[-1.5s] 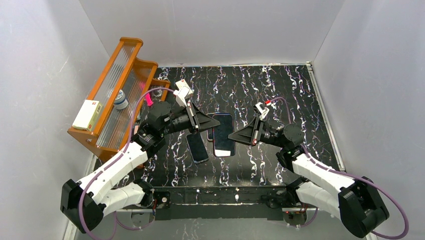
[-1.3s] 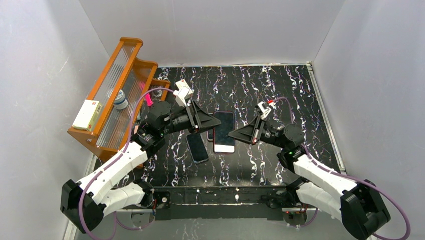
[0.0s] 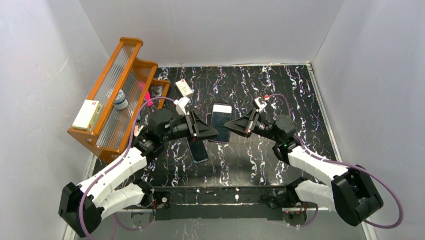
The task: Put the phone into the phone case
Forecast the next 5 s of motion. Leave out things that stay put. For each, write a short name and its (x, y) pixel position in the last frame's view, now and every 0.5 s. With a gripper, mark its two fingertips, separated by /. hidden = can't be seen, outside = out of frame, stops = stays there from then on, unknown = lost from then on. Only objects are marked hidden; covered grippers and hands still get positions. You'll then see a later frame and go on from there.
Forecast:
black phone in dark case: (220, 123) (220, 123) (223, 120) (222, 121) (219, 126) (218, 132) (217, 127) (217, 127) (218, 136) (219, 142) (218, 143)
robot's left gripper: (215, 134)/(218, 131) (216, 134)/(217, 133) (216, 131)/(218, 127) (216, 131)/(217, 130) (212, 134)/(216, 130) (216, 127)/(216, 126) (215, 122)/(215, 122) (212, 122)/(213, 122) (214, 132)/(215, 132) (217, 138)/(217, 138) (214, 139)/(216, 139)
robot's right gripper: (224, 124)/(224, 125) (223, 127)/(223, 127) (227, 121)/(227, 121) (228, 121)/(228, 122) (223, 127)/(223, 127) (222, 134)/(222, 135) (224, 141)/(223, 143) (224, 143)/(224, 143) (224, 139)/(226, 142) (222, 132)/(224, 133) (224, 131)/(224, 131)

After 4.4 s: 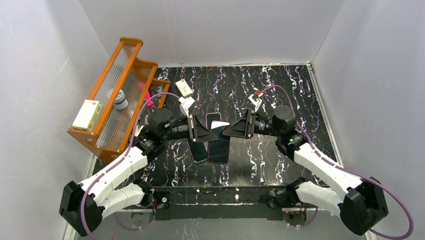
black phone in dark case: (219, 142) (218, 143) (221, 143) (234, 152) (240, 148) stops
robot's left gripper: (217, 137)/(217, 137) (215, 138)/(216, 138) (206, 141)/(215, 140) (192, 136)/(209, 138) (186, 135)/(203, 138) (182, 133)/(200, 136) (179, 132)/(197, 134) (177, 132)/(195, 134) (176, 132)/(195, 133) (174, 128)/(193, 127) (175, 125)/(193, 123)
robot's right gripper: (223, 132)/(225, 133) (224, 131)/(224, 131) (228, 132)/(228, 132) (240, 142)/(240, 142) (243, 136)/(246, 138) (246, 134)/(246, 134) (226, 130)/(226, 130) (220, 136)/(220, 136) (224, 130)/(224, 130) (229, 117)/(243, 118) (240, 119)/(255, 120)

